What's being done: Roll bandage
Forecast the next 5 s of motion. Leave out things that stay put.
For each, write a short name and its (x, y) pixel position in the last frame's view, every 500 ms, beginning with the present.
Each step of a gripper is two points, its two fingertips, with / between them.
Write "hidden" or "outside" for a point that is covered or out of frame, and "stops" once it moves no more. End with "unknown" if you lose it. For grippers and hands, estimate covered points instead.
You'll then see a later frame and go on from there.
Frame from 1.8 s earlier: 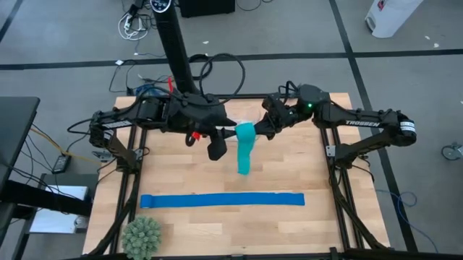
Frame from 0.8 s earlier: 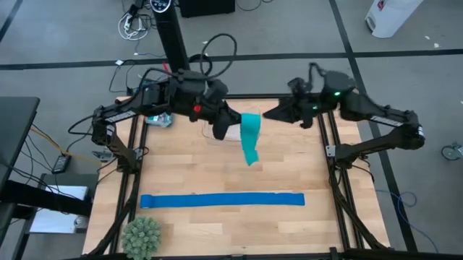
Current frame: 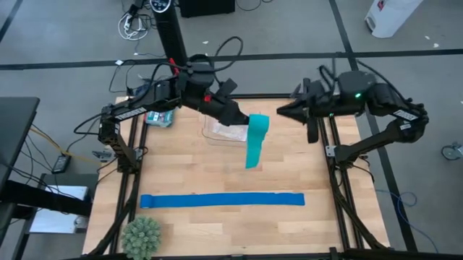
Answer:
teal bandage: (257, 139) (258, 139) (258, 136) (259, 134) (259, 134) (267, 135) (268, 131) (266, 126) (265, 121) (263, 121) (260, 121)
robot's left gripper: (253, 122)/(254, 122) (256, 121)/(257, 121) (257, 119)/(257, 119) (258, 117)/(258, 117) (258, 110)/(258, 113) (243, 97)/(243, 103) (250, 121)/(251, 127) (258, 123)/(259, 127) (251, 130)/(251, 130) (249, 127)/(249, 128) (236, 98)/(239, 105)
robot's right gripper: (278, 112)/(278, 111) (274, 117)/(274, 114) (269, 123)/(270, 109) (263, 119)/(264, 113) (265, 118)/(265, 118) (271, 115)/(271, 115) (266, 110)/(266, 110) (264, 111)/(264, 111) (270, 98)/(270, 98) (269, 97)/(269, 97) (264, 104)/(264, 104)

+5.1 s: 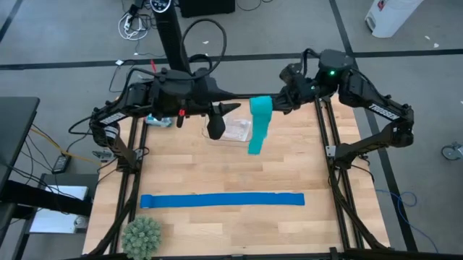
teal bandage: (260, 121) (251, 125) (250, 124) (251, 121) (252, 119) (253, 118) (254, 116) (255, 112) (256, 108) stops
robot's left gripper: (237, 96)/(239, 104) (239, 98)/(241, 106) (238, 99)/(241, 106) (240, 102)/(243, 110) (244, 100)/(246, 108) (246, 103)/(246, 104) (249, 95)/(250, 96) (251, 87)/(251, 87) stops
robot's right gripper: (262, 108)/(262, 108) (251, 111)/(251, 111) (250, 108)/(250, 108) (252, 105)/(252, 105) (252, 112)/(252, 112) (256, 108)/(255, 108) (275, 104)/(273, 103) (270, 115)/(269, 113) (268, 117)/(268, 114) (268, 118)/(268, 116) (259, 127)/(259, 124)

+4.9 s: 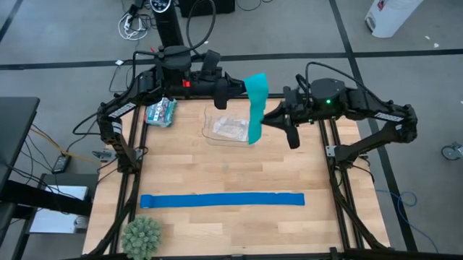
teal bandage: (256, 104) (258, 110) (252, 104) (251, 125) (246, 142) (242, 145) (230, 130) (224, 107) (223, 117) (213, 132) (205, 140)
robot's left gripper: (252, 86)/(252, 86) (252, 87)/(252, 87) (252, 91)/(252, 91) (247, 117)/(247, 117) (245, 127)/(245, 128) (240, 134)/(240, 134) (227, 110)/(227, 110) (212, 84)/(212, 85) (225, 104)/(225, 105) (205, 110)/(205, 111) (194, 122)/(194, 123)
robot's right gripper: (261, 123)/(261, 120) (261, 134)/(261, 134) (257, 116)/(257, 116) (266, 134)/(266, 133) (271, 138)/(270, 134) (263, 126)/(263, 115) (260, 129)/(261, 122) (250, 129)/(248, 121) (261, 120)/(258, 112) (248, 108)/(247, 101) (235, 130)/(235, 122)

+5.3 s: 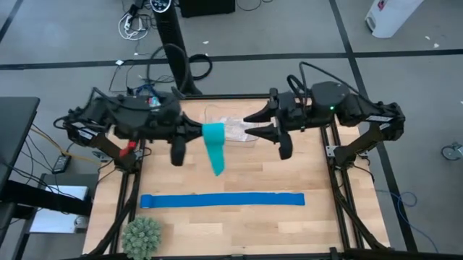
teal bandage: (214, 145) (227, 145) (240, 144) (244, 147) (248, 146) (253, 141) (257, 135) (252, 139) (252, 142) (247, 142) (243, 141)
robot's left gripper: (209, 128)/(210, 129) (236, 129)/(237, 130) (239, 128)/(239, 129) (240, 131)/(240, 132) (234, 121)/(236, 126) (214, 102)/(217, 110) (238, 126)/(241, 133) (241, 127)/(243, 136) (234, 126)/(236, 135) (234, 122)/(237, 132) (237, 125)/(237, 127)
robot's right gripper: (245, 131)/(244, 121) (259, 129)/(257, 117) (252, 125)/(250, 114) (244, 130)/(242, 118) (244, 129)/(244, 129) (256, 122)/(256, 122) (259, 117)/(259, 117) (253, 128)/(253, 128) (254, 129)/(254, 129) (246, 132)/(246, 132) (242, 132)/(242, 132)

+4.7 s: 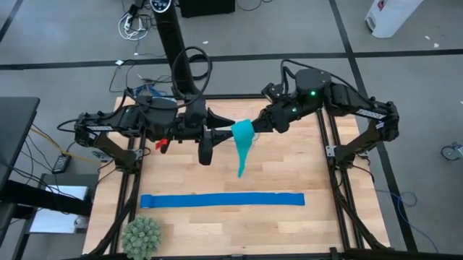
teal bandage: (243, 142) (242, 141) (244, 144) (247, 136) (247, 138) (246, 140) (246, 141) (251, 139) (260, 142) (252, 139) (244, 145)
robot's left gripper: (235, 122)/(237, 132) (238, 125)/(238, 126) (239, 126)/(239, 126) (243, 125)/(243, 125) (243, 125)/(243, 125) (242, 128)/(243, 128) (243, 122)/(243, 123) (243, 115)/(243, 118) (236, 115)/(235, 120) (236, 118)/(236, 125) (237, 124)/(238, 131)
robot's right gripper: (243, 131)/(243, 131) (245, 131)/(244, 130) (270, 119)/(267, 114) (262, 120)/(262, 112) (257, 127)/(256, 113) (250, 129)/(249, 117) (251, 130)/(251, 130) (259, 126)/(259, 126) (267, 129)/(267, 129) (260, 131)/(260, 131) (248, 133)/(248, 133)

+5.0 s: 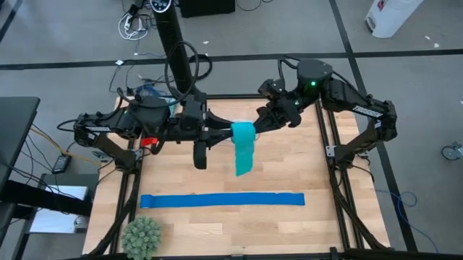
teal bandage: (244, 145) (244, 141) (244, 137) (244, 134) (243, 133) (245, 132) (245, 133) (247, 133) (257, 134) (259, 124) (257, 117)
robot's left gripper: (237, 124)/(238, 131) (235, 118)/(236, 119) (237, 114)/(237, 114) (239, 119)/(240, 119) (239, 121)/(239, 121) (240, 120)/(240, 120) (240, 120)/(241, 120) (240, 120)/(241, 121) (236, 110)/(237, 114) (215, 97)/(217, 104) (235, 121)/(238, 126)
robot's right gripper: (248, 133)/(248, 133) (261, 122)/(260, 121) (265, 118)/(264, 115) (258, 122)/(256, 109) (251, 124)/(249, 108) (254, 121)/(252, 106) (253, 121)/(251, 106) (246, 118)/(246, 116) (253, 121)/(253, 121) (258, 109)/(258, 109) (257, 102)/(257, 102)

